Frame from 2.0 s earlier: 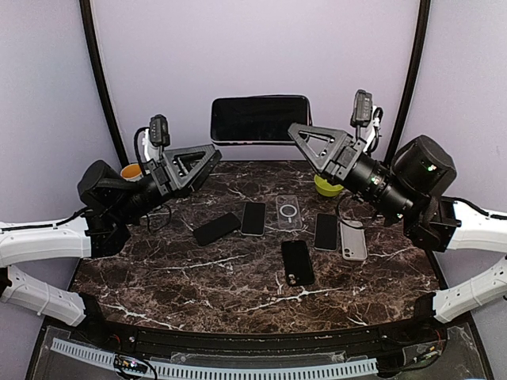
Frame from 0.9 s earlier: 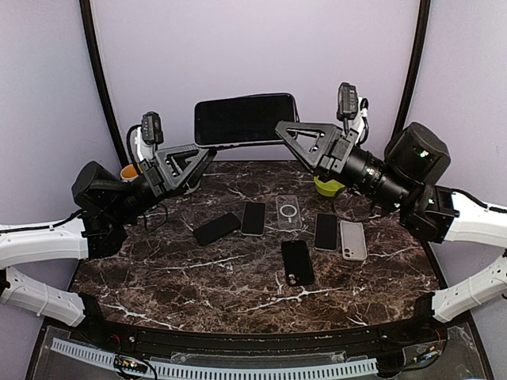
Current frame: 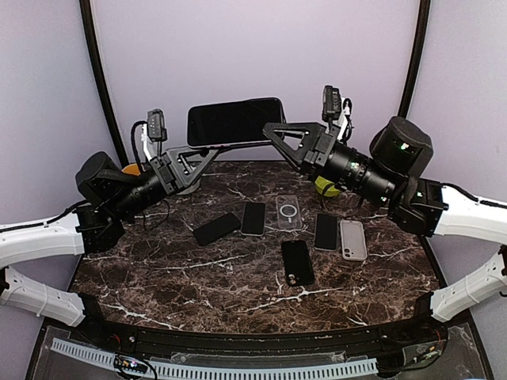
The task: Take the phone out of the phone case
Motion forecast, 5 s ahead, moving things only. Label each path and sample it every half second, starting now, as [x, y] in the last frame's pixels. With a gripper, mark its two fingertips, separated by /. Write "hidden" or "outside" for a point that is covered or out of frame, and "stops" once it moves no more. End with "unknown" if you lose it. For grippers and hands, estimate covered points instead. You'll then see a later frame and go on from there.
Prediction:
purple-edged phone with black screen: [235, 123] [270, 131] [264, 170] [257, 207] [245, 224] [240, 227] [238, 226] [236, 229] [236, 248] [238, 262] [243, 270]
black phone case: [237, 124] [271, 131] [264, 170] [259, 207] [247, 225] [242, 228] [240, 227] [239, 230] [240, 250] [242, 265] [246, 273]
robot's left gripper: [217, 150]/[216, 148] [195, 191]/[202, 194] [192, 197]/[189, 207] [188, 219]/[180, 245] [195, 239]/[190, 264] [201, 234]/[197, 258] [209, 234]/[207, 250] [218, 231]/[218, 237] [221, 246]/[221, 251] [223, 266]/[223, 271] [229, 271]/[228, 275]
robot's right gripper: [264, 129]/[264, 131] [297, 132]/[298, 135] [296, 162]/[297, 161] [291, 212]/[291, 207] [279, 230]/[278, 224] [277, 230]/[276, 224] [271, 232]/[270, 226] [271, 237]/[270, 215] [284, 248]/[294, 212] [263, 219]/[287, 198] [241, 261]/[259, 244]

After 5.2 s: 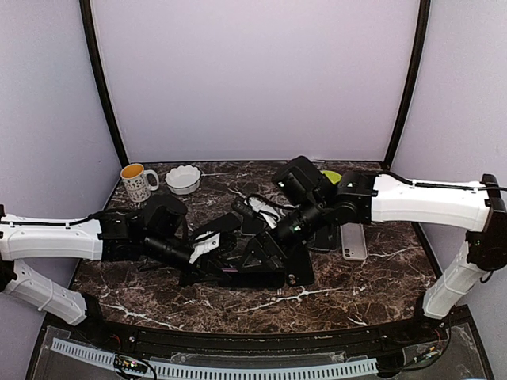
purple-edged phone with black screen: [245, 274] [246, 278] [246, 279] [245, 280] [244, 281] [242, 281] [235, 276] [235, 276] [237, 281] [237, 284] [230, 275]
black phone case: [248, 276] [249, 279] [249, 281] [248, 281] [247, 282] [253, 287] [260, 292] stops
robot's left gripper: [229, 274]/[229, 278] [229, 277]/[229, 281] [229, 278]/[228, 282] [228, 277]/[227, 281] [226, 277]/[226, 281] [223, 277]/[222, 282] [214, 271]/[214, 276] [210, 272]/[211, 277] [214, 277]/[214, 282] [215, 279]/[215, 283] [195, 243]/[207, 274]
robot's right gripper: [238, 269]/[253, 255] [233, 273]/[244, 264] [228, 269]/[239, 262] [230, 269]/[236, 264] [231, 271]/[236, 266] [242, 281]/[246, 277] [263, 274]/[266, 272] [276, 256]/[291, 240] [271, 287]/[272, 264] [262, 284]/[262, 282] [266, 260]/[267, 259]

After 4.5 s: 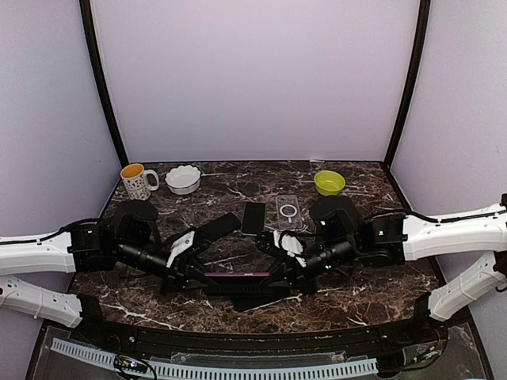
purple-edged phone with black screen: [238, 284] [231, 275] [223, 266] [215, 264] [217, 271] stops
robot's left gripper: [215, 278]/[215, 284] [192, 243]/[205, 272] [162, 238]/[183, 259] [156, 233]/[178, 254] [153, 231]/[176, 251] [129, 217]/[158, 231] [114, 204]/[148, 216] [114, 195]/[146, 205] [117, 207]/[145, 212] [117, 203]/[141, 205] [113, 202]/[140, 203]
robot's right gripper: [262, 284]/[262, 282] [266, 260]/[266, 258] [242, 258]/[243, 258] [233, 262]/[235, 260] [237, 261]/[241, 256] [261, 211]/[269, 203] [317, 199]/[337, 189] [370, 187]/[400, 187] [388, 203]/[418, 205] [390, 203]/[418, 205] [383, 198]/[408, 199]

